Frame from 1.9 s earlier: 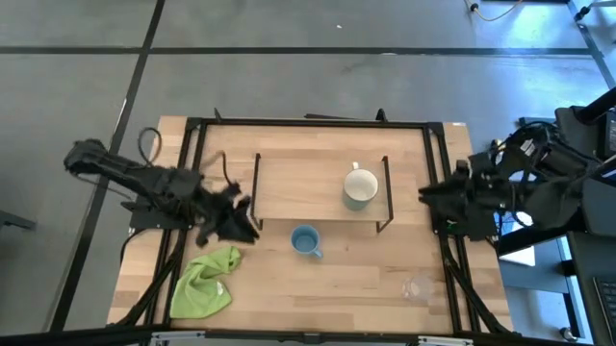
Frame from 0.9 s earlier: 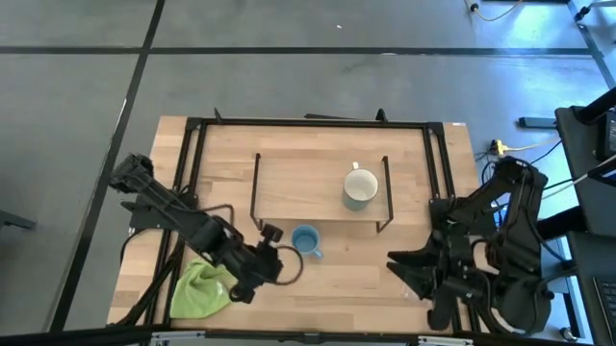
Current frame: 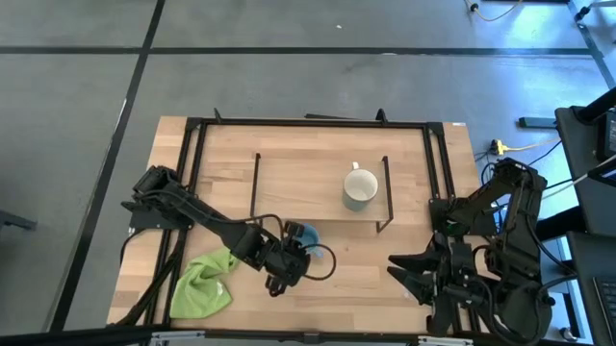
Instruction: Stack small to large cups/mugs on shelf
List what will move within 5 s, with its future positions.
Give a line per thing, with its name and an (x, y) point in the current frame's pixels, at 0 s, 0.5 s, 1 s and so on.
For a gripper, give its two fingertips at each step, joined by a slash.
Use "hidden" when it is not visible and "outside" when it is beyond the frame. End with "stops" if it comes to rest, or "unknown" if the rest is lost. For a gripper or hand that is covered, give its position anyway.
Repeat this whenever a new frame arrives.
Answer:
blue mug: (306, 240) (306, 240) (306, 240) (306, 240) (306, 240) (305, 241) (305, 245) hidden hidden hidden (284, 238)
robot's left gripper: (303, 255)/(301, 262) (303, 255)/(300, 264) (305, 251)/(302, 260) (305, 250)/(302, 259) (303, 252)/(300, 260) (302, 252)/(301, 256) (301, 259)/(300, 261) (299, 250)/(299, 251) (305, 207)/(305, 208) (304, 203)/(304, 204) (279, 265)/(279, 266)
robot's right gripper: (389, 269)/(390, 259) (393, 273)/(394, 263) (394, 271)/(395, 261) (394, 269)/(395, 259) (394, 269)/(395, 259) (394, 269)/(395, 259) (394, 269)/(395, 259) (393, 269)/(394, 259) (392, 248)/(394, 240) (388, 242)/(391, 235) (386, 238)/(389, 230)

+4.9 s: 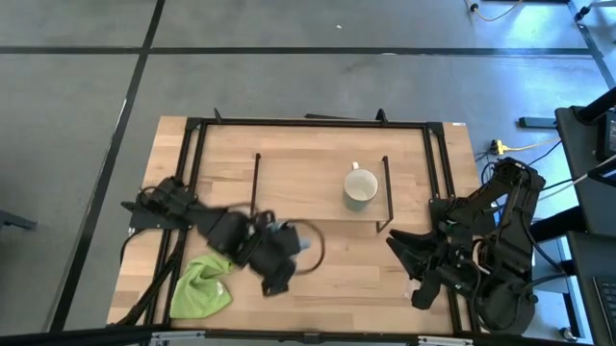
blue mug: (284, 238) hidden hidden hidden hidden hidden hidden hidden (241, 280) stops
robot's left gripper: (285, 255)/(285, 256) (250, 295)/(251, 296) (247, 296)/(249, 296) (249, 292)/(250, 292) (249, 277)/(250, 277) (248, 279)/(251, 280) (252, 278)/(258, 279) (243, 281)/(249, 283) (228, 299)/(232, 303) (231, 304)/(231, 311) (232, 302)/(232, 309)
robot's right gripper: (387, 238)/(390, 231) (381, 251)/(383, 243) (376, 270)/(377, 260) (376, 269)/(378, 259) (377, 272)/(378, 261) (381, 270)/(382, 259) (381, 269)/(382, 259) (381, 268)/(382, 258) (380, 267)/(381, 258) (380, 268)/(382, 259) (379, 272)/(380, 263)

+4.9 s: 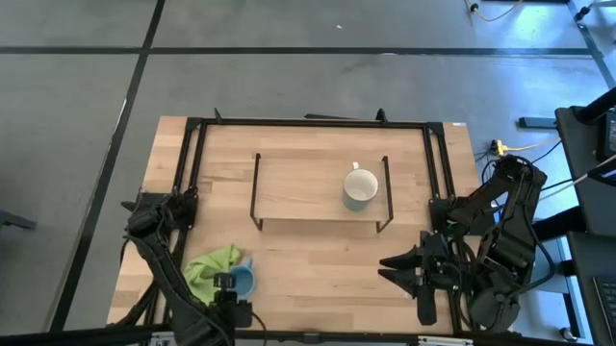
robot's left gripper: (235, 299)/(235, 305) (235, 301)/(234, 307) (239, 298)/(238, 304) (241, 298)/(240, 304) (239, 295)/(238, 301) (237, 292)/(236, 298) (238, 293)/(238, 298) (244, 293)/(244, 294) (251, 290)/(251, 291) stops

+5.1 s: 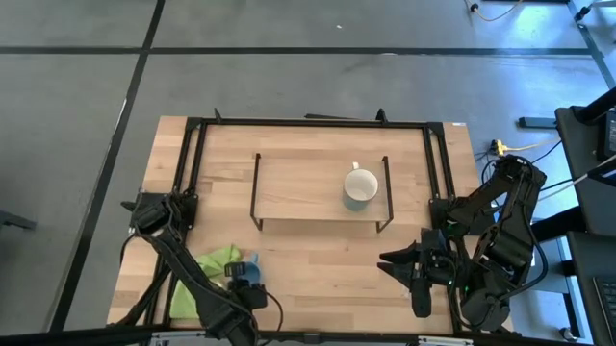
blue mug: (246, 275) (245, 279) (252, 279) (268, 267) (291, 229) hidden hidden (315, 188) stops
robot's left gripper: (247, 288)/(247, 293) (249, 294)/(249, 295) (253, 296)/(253, 296) (268, 288)/(268, 288) (294, 246)/(294, 247) (305, 213)/(305, 214) (309, 198)/(309, 199) (312, 204)/(312, 205) (316, 204)/(316, 205) stops
robot's right gripper: (378, 266)/(380, 258) (378, 266)/(380, 258) (378, 265)/(380, 257) (380, 262)/(383, 253) (395, 246)/(398, 237) (395, 220)/(400, 213) (392, 198)/(398, 193) stops

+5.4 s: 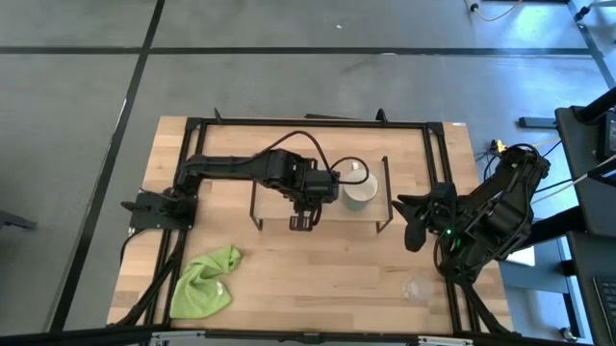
robot's left gripper: (313, 200)/(313, 203) (311, 198)/(311, 201) (292, 234)/(292, 238) (285, 188)/(286, 191) (274, 139)/(276, 142) (290, 119)/(290, 121) (295, 114)/(295, 115) (301, 119)/(301, 120) (301, 142)/(302, 142) (299, 154)/(299, 154) (301, 165)/(302, 166)
robot's right gripper: (392, 203)/(398, 198) (393, 204)/(398, 198) (409, 244)/(412, 235) (393, 234)/(396, 228) (386, 173)/(386, 173) (357, 153)/(357, 153) (345, 135)/(345, 134) (352, 143)/(353, 143) (347, 148)/(347, 148) (344, 160)/(345, 160) (342, 164)/(342, 164)

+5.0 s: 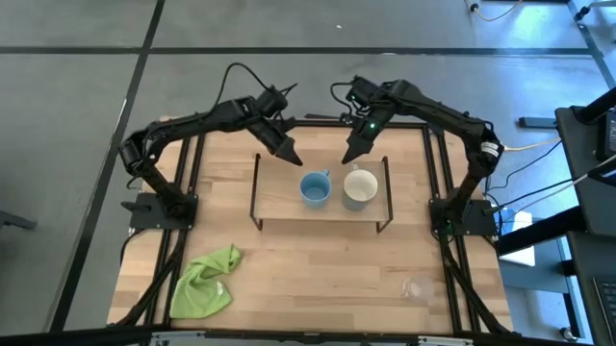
robot's left gripper: (301, 165)/(302, 166) (304, 177)/(305, 178) (304, 178)/(305, 178) (305, 177)/(306, 178) (306, 176)/(307, 177) (310, 175)/(310, 176) (308, 180)/(309, 181) (308, 177)/(308, 178) (304, 181)/(304, 182) stops
robot's right gripper: (342, 164)/(342, 164) (341, 165)/(342, 165) (338, 169)/(338, 169) (334, 175)/(334, 175) (330, 175)/(330, 175) (328, 173)/(328, 173) (326, 169)/(326, 169) (327, 171)/(327, 171) (325, 173)/(325, 173) stops

